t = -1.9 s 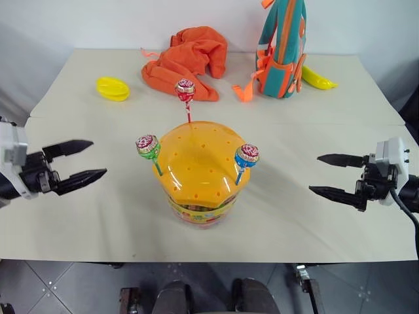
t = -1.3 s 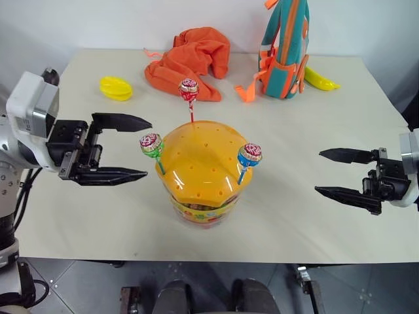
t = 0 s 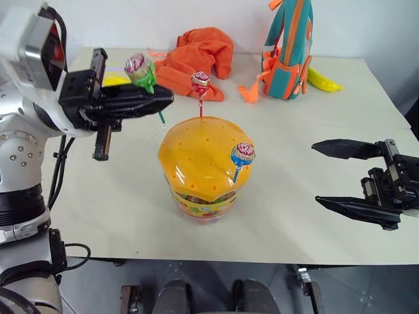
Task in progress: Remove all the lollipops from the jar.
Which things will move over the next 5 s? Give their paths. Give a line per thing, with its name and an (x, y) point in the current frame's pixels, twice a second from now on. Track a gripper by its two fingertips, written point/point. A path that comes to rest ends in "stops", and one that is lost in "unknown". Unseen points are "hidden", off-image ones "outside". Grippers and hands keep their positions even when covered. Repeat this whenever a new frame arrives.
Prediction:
green lollipop: (143, 78) (107, 109) (65, 160) (51, 180) (53, 183) (52, 183) (52, 183) (52, 183) (52, 183) (46, 188) (52, 184)
red lollipop: (200, 88) (202, 88) (202, 88) (202, 87) (201, 87) (199, 86) (200, 86) (205, 68) (212, 37) (124, 88) (90, 179)
blue lollipop: (242, 158) (245, 157) (246, 157) (246, 156) (246, 156) (245, 156) (245, 156) (244, 152) (241, 157) (233, 156) (239, 154)
left gripper: (172, 94)/(174, 99) (129, 121)/(129, 126) (76, 168)/(76, 171) (77, 162)/(80, 169) (120, 106)/(132, 126) (166, 80)/(173, 111) (206, 79)/(206, 108) (219, 79)/(218, 92) (225, 58)/(226, 61) (128, 103)/(129, 105) (91, 190)/(90, 192)
right gripper: (311, 147)/(315, 198) (308, 144)/(311, 192) (304, 143)/(304, 187) (306, 137)/(304, 179) (314, 130)/(309, 172) (319, 129)/(311, 171) (325, 128)/(314, 172) (329, 126)/(315, 170) (330, 122)/(316, 167) (321, 124)/(311, 165) (304, 116)/(299, 156)

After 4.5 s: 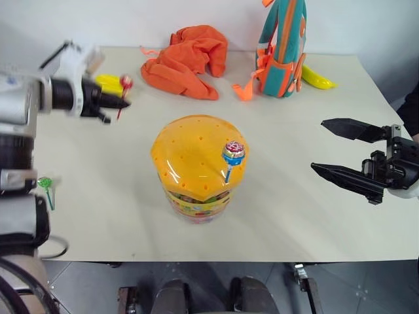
red lollipop: (124, 88) (90, 179) (89, 183) (92, 185) (93, 186) (89, 189) (89, 189) (89, 189) (89, 189) (88, 190) (84, 194)
blue lollipop: (233, 156) (239, 154) (239, 154) (239, 154) (236, 154) (227, 156) (235, 157) (249, 141) (289, 75) (318, 108) (329, 158)
candy jar with yellow lid: (199, 166) (204, 165) (205, 165) (204, 165) (202, 165) (198, 166) (198, 166) (202, 166) (210, 161) (209, 161) (204, 162)
left gripper: (128, 103)/(129, 105) (91, 190)/(90, 192) (94, 164)/(93, 177) (102, 131)/(100, 158) (111, 109)/(108, 146) (121, 128)/(116, 166) (122, 137)/(114, 180) (120, 136)/(112, 181) (120, 131)/(112, 176) (116, 131)/(109, 174) (108, 131)/(104, 171)
right gripper: (321, 124)/(311, 165) (304, 116)/(299, 156) (299, 122)/(294, 167) (291, 133)/(288, 182) (273, 145)/(274, 200) (227, 161)/(236, 221) (215, 168)/(223, 200) (227, 152)/(228, 157) (267, 85)/(266, 90) (306, 118)/(305, 120) (328, 161)/(324, 164)

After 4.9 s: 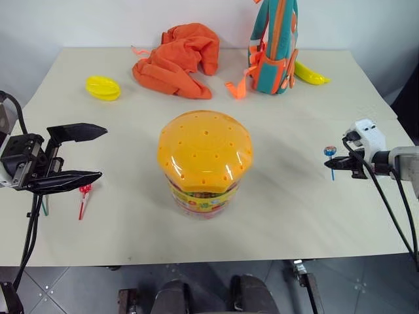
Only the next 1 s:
blue lollipop: (331, 156) (324, 163) (325, 162)
left gripper: (108, 132)/(102, 173) (106, 128)/(110, 162) (107, 154)/(117, 180)
right gripper: (325, 162)/(324, 164) (343, 154)/(325, 164) (283, 179)/(280, 208)

